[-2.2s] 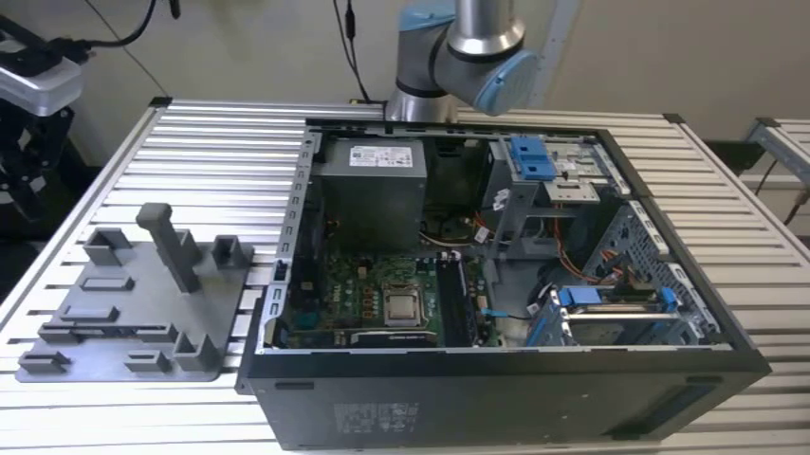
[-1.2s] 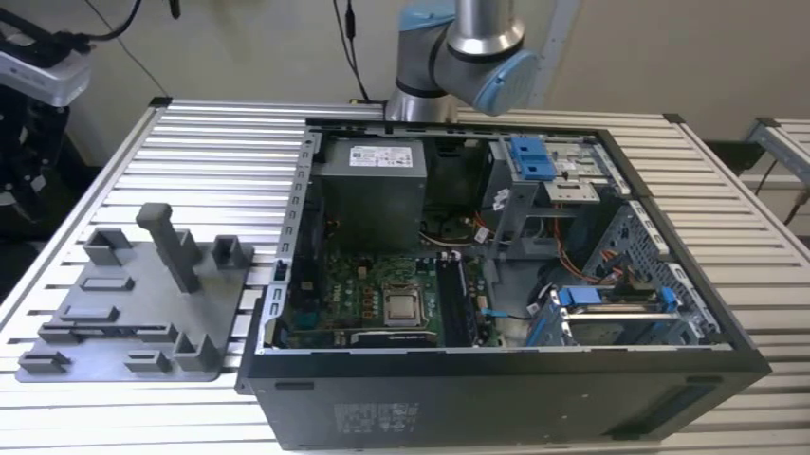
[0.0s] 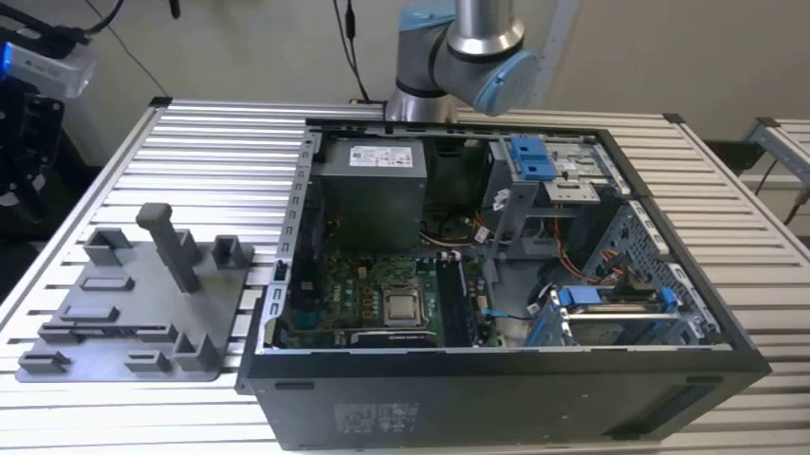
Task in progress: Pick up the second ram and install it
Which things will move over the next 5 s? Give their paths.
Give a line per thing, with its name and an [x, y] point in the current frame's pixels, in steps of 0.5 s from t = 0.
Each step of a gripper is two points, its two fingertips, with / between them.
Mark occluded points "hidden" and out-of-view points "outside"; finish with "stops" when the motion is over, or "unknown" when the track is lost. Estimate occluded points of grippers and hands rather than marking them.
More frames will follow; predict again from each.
gripper: [37, 223]/[37, 223] [39, 222]/[38, 223] [43, 221]/[42, 221] [43, 221]/[42, 221] [43, 221]/[42, 221] [46, 219]/[40, 224] [54, 212]/[31, 230] [57, 209]/[27, 233] stops

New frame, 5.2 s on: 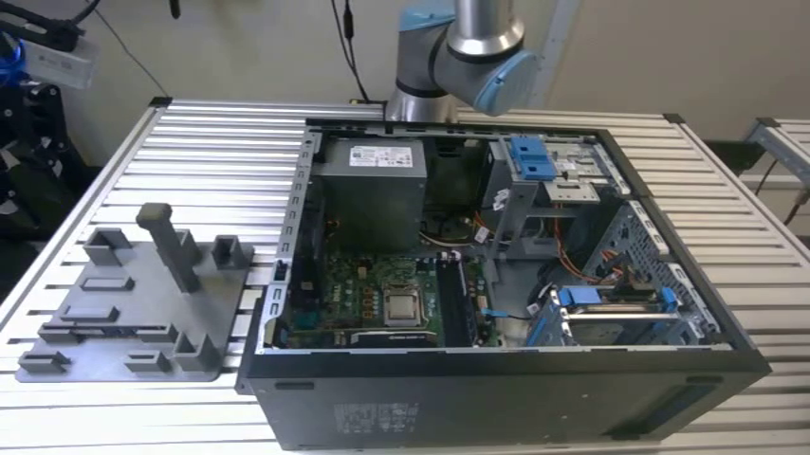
gripper: [59, 206]/[33, 230] [59, 206]/[33, 230] [59, 206]/[34, 231] [61, 209]/[36, 234] [62, 213]/[38, 238] [62, 216]/[38, 240] [62, 217]/[38, 242] [62, 217]/[38, 242] [63, 219]/[40, 244] [65, 222]/[42, 246] [67, 225]/[45, 249]

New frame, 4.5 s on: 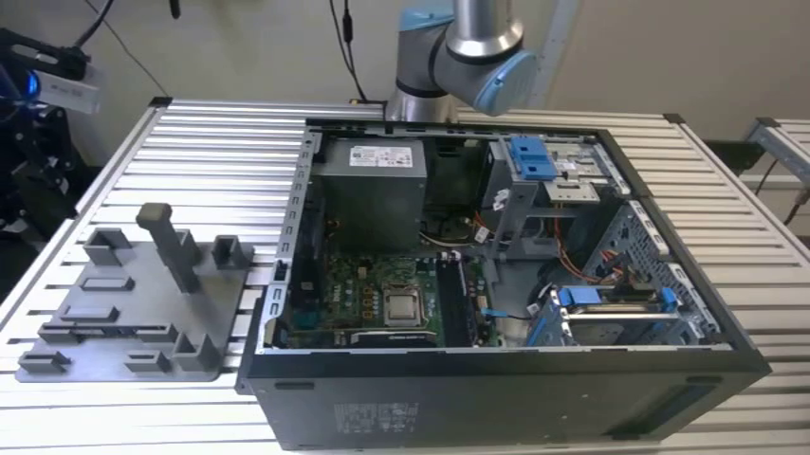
gripper: [65, 222]/[42, 246] [67, 225]/[45, 249] [69, 228]/[47, 252] [71, 230]/[49, 255] [73, 233]/[51, 257] [75, 235]/[54, 260] [77, 238]/[56, 263] [79, 243]/[58, 267] [79, 247]/[58, 272] stops

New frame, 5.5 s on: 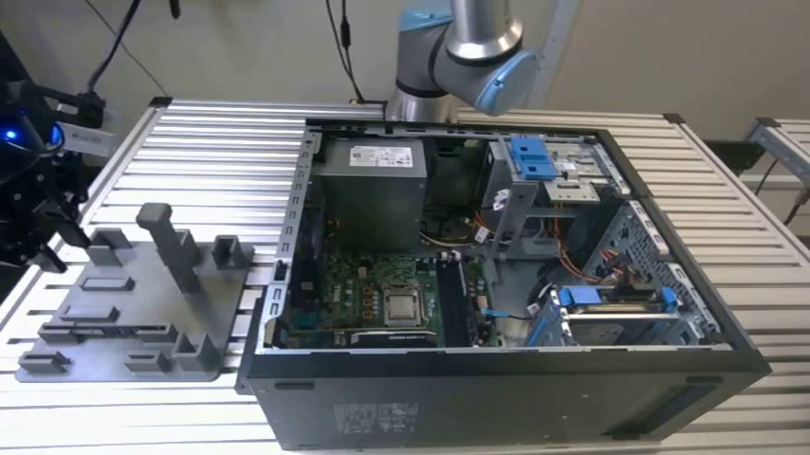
gripper: [80, 251]/[60, 276] [82, 252]/[61, 277] [83, 254]/[63, 279] [84, 256]/[64, 281] [86, 258]/[66, 283] [87, 261]/[68, 285] [89, 264]/[70, 289] [91, 270]/[72, 295] [92, 274]/[73, 299] stops

